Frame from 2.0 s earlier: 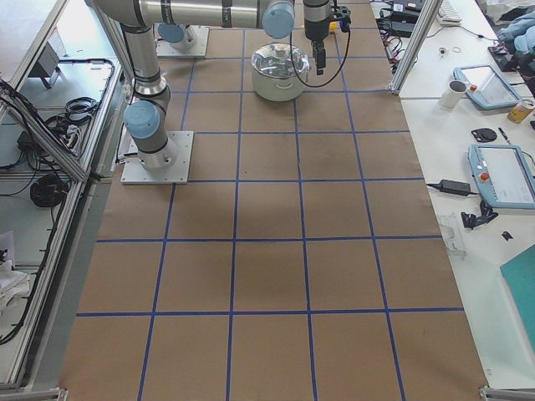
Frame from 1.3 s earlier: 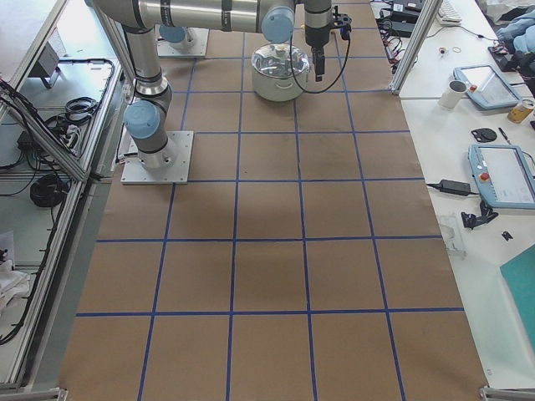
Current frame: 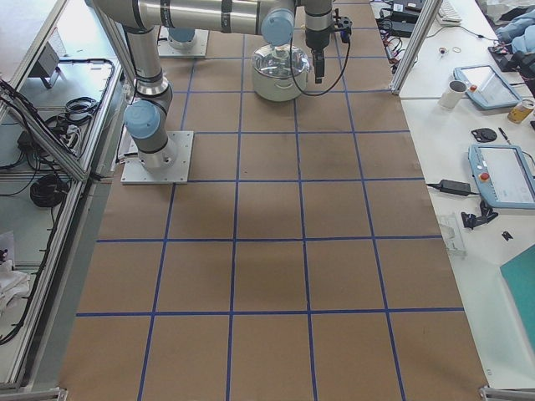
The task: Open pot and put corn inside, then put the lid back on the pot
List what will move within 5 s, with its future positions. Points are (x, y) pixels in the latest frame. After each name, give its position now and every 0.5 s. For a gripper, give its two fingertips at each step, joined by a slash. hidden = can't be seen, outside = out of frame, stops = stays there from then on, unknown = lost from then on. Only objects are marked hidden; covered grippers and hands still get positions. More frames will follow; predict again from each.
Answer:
robot's left gripper: (317, 11)/(318, 20) (316, 17)/(317, 26) (316, 20)/(316, 28) (317, 23)/(317, 30) (318, 23)/(318, 27) (317, 8)/(318, 12) outside outside outside stops

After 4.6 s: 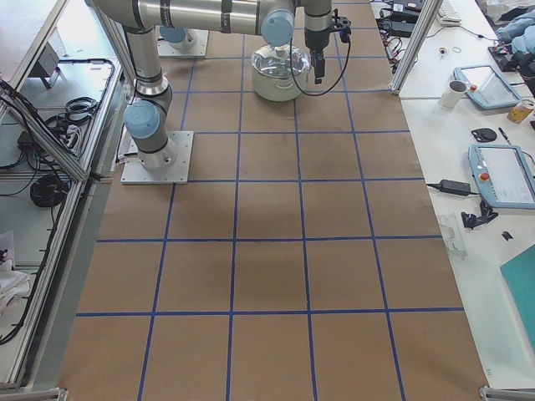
robot's right gripper: (315, 65)/(318, 83) (314, 65)/(318, 83) (314, 65)/(318, 83) (314, 65)/(318, 83) (314, 65)/(318, 82) (314, 63)/(318, 80) (314, 63)/(318, 80) (314, 64)/(318, 81) (314, 63)/(318, 80) (313, 60)/(315, 77) (303, 48)/(304, 64)

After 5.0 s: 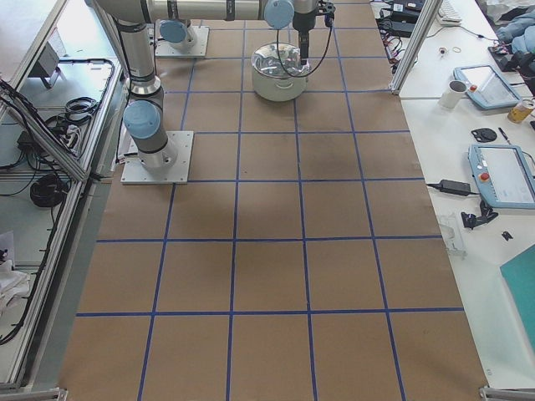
glass pot lid: (280, 60) (280, 60) (280, 60) (281, 59) (282, 57) (284, 54) (289, 64) (294, 81) (300, 99) stops
yellow corn cob: hidden hidden hidden (299, 1) hidden hidden hidden hidden (286, 42) (282, 51) (279, 61)
robot's left gripper: outside outside outside outside outside outside outside/(302, 3) (292, 16)/(294, 19) (284, 35)/(285, 38) (277, 52)/(278, 56) (275, 58)/(276, 62)
robot's right gripper: (303, 48)/(304, 64) (289, 40)/(289, 54) (281, 40)/(281, 53) (280, 44)/(281, 56) (280, 48)/(281, 55) (282, 43)/(283, 50) (294, 49)/(296, 57) (304, 75)/(307, 84) (303, 86)/(307, 96) stops

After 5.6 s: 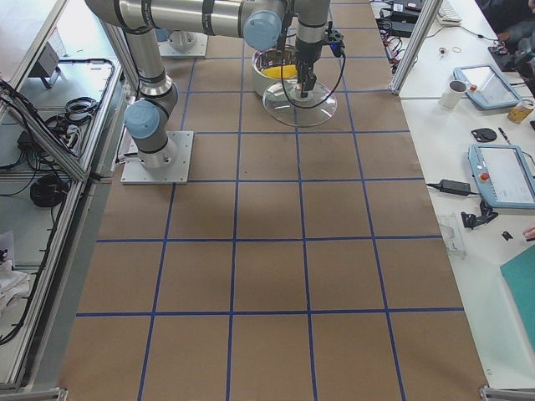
glass pot lid: (299, 103) (298, 95) (297, 88) (296, 80) (291, 71) (286, 61) (282, 53) (281, 55) (280, 57) stops
robot's left gripper: (277, 42)/(277, 55) (292, 14)/(292, 26) (297, 3)/(296, 16) outside/(296, 10) outside outside stops
robot's right gripper: (301, 87)/(304, 96) (300, 87)/(304, 96) (300, 84)/(302, 94) (297, 66)/(298, 75) (295, 51)/(295, 59) (289, 42)/(287, 50) (284, 43)/(282, 50) (282, 45)/(280, 53) stops

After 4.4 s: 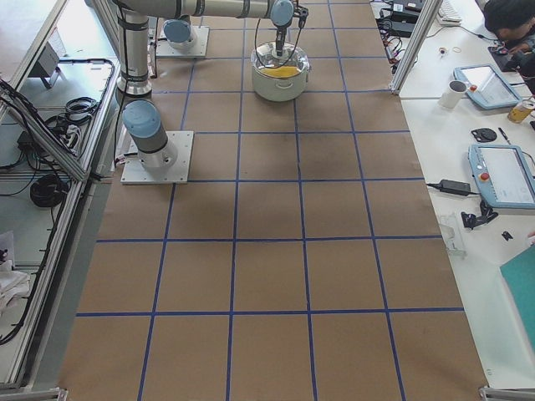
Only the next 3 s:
robot's right gripper: (281, 47)/(279, 55) (282, 46)/(279, 55) (283, 41)/(280, 54) (296, 39)/(295, 54) (306, 46)/(309, 63) (299, 44)/(301, 61) (297, 45)/(300, 62)

